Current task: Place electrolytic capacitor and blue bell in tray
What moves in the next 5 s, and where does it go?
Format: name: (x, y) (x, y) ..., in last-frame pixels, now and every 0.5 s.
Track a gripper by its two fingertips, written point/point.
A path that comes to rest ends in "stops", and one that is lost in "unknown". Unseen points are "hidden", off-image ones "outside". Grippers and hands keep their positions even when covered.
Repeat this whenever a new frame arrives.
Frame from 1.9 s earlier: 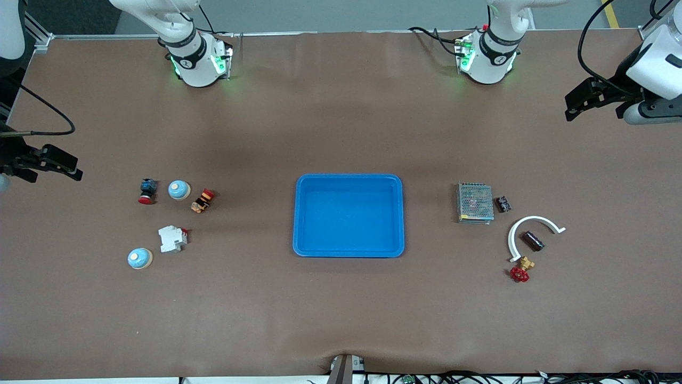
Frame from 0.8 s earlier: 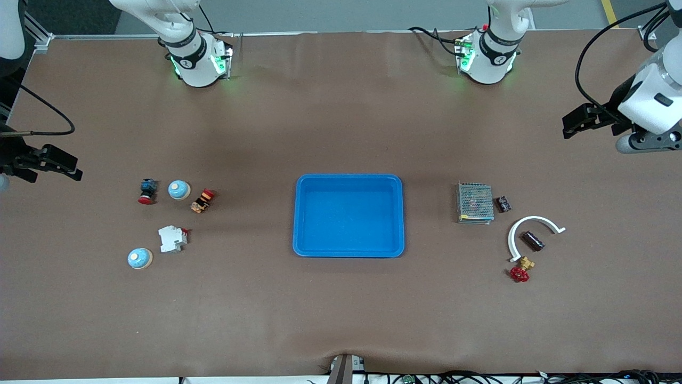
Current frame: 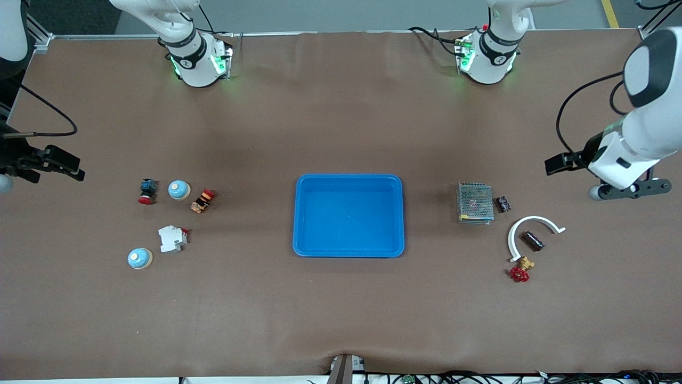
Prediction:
short black electrolytic capacitor: (503, 204) (503, 204) (503, 204) (503, 204) (503, 204) (509, 205) (514, 207) (484, 208) (436, 203) (395, 204) (372, 206)
robot's left gripper: (548, 172)/(585, 168) (523, 194)/(553, 185) (506, 203)/(531, 194) (503, 208)/(523, 200) (499, 208)/(516, 201) (503, 208)/(512, 204) (515, 211)/(525, 207) (482, 215)/(492, 212) (434, 207)/(444, 204) (393, 208)/(402, 203) (375, 205)/(383, 199)
robot's right gripper: (42, 180)/(83, 178) (93, 201)/(131, 196) (111, 219)/(146, 207) (106, 245)/(137, 222) (110, 261)/(131, 234) (123, 264)/(140, 238) (127, 269)/(144, 242) stops

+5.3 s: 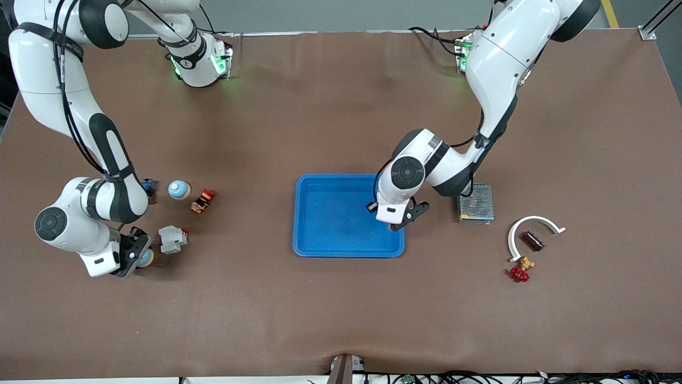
blue bell: (142, 257) (143, 256) (142, 256) (192, 238) (259, 214) (306, 199) (318, 197) (319, 197) stops
robot's left gripper: (377, 205)/(386, 200) (374, 208)/(389, 198) (390, 223)/(413, 206) (449, 232)/(476, 216) (510, 235)/(538, 219) (539, 235)/(564, 219) (541, 238)/(562, 222) (536, 246)/(554, 231) (531, 249)/(547, 236) (532, 247)/(546, 236) (535, 245)/(542, 238)
robot's right gripper: (135, 266)/(147, 248) (135, 266)/(147, 248) (131, 267)/(144, 248) (173, 245)/(192, 229) (247, 207)/(270, 200) (296, 195)/(318, 192) (307, 199)/(327, 196) (308, 203)/(327, 200) (313, 200)/(332, 197) (314, 199)/(334, 196) (307, 189)/(336, 183)

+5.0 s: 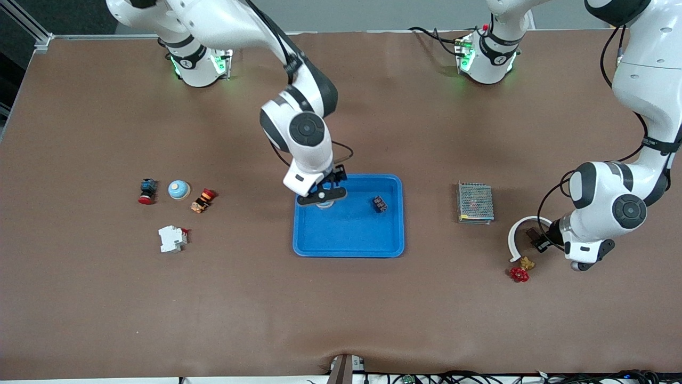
blue bell: (179, 190) (179, 190) (179, 190) (179, 190) (179, 190) (179, 190) (179, 190) (179, 190) (180, 189) (180, 188) (207, 185)
long dark brown electrolytic capacitor: (536, 239) (537, 238) (516, 236) (467, 234) (413, 232) (389, 232) (379, 230) (378, 232) stops
robot's left gripper: (535, 245)/(542, 238) (535, 245)/(543, 239) (514, 244)/(522, 237) (465, 242)/(472, 234) (413, 238)/(419, 229) (390, 240)/(395, 231) (379, 236)/(383, 226) (379, 239)/(384, 225) (396, 259)/(405, 232) (437, 262)/(452, 235) (482, 257)/(507, 234)
robot's right gripper: (306, 188)/(335, 182) (260, 172)/(292, 159) (205, 173)/(235, 154) (189, 168)/(213, 147) (151, 188)/(169, 162) (161, 201)/(175, 178) (168, 202)/(182, 179) (170, 200)/(183, 178) (174, 198)/(184, 180) (174, 197)/(183, 181) (172, 191)/(181, 174)

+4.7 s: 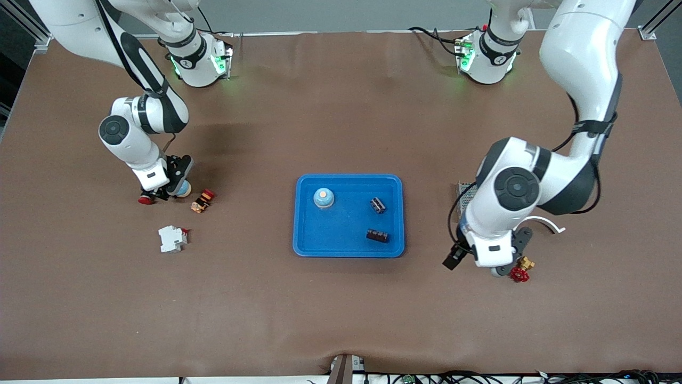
blue bell: (180, 188) (220, 184) (260, 179) (309, 188) (323, 222) stops
robot's left gripper: (451, 261)/(469, 235) (496, 254)/(523, 232) (529, 238)/(562, 219) (549, 213)/(588, 199) (550, 184)/(592, 174) (551, 152)/(593, 143) (562, 136)/(605, 129) (561, 137)/(604, 130) (560, 139)/(602, 131) stops
robot's right gripper: (173, 196)/(182, 180) (177, 192)/(187, 173) (229, 183)/(247, 168) (292, 188)/(313, 180) (311, 226)/(331, 219) (311, 231)/(329, 222) (312, 230)/(329, 221) (316, 228)/(334, 218) (313, 233)/(337, 219) (312, 221)/(340, 209) (295, 177)/(328, 167)

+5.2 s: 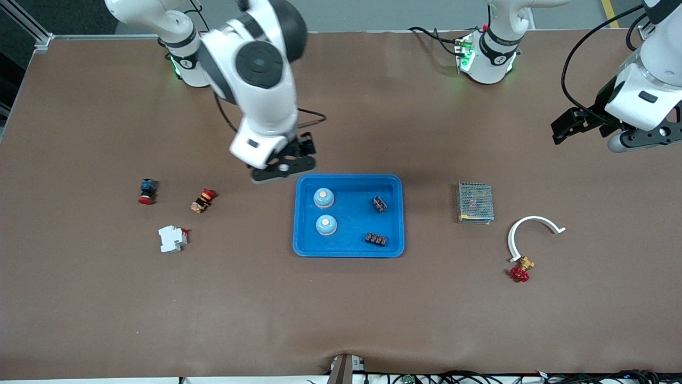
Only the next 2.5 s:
robot's right gripper: (265, 168)/(302, 160) (163, 151)/(206, 144) (78, 144)/(122, 138) (59, 155)/(101, 152) (56, 151)/(98, 149) (53, 152)/(96, 150)

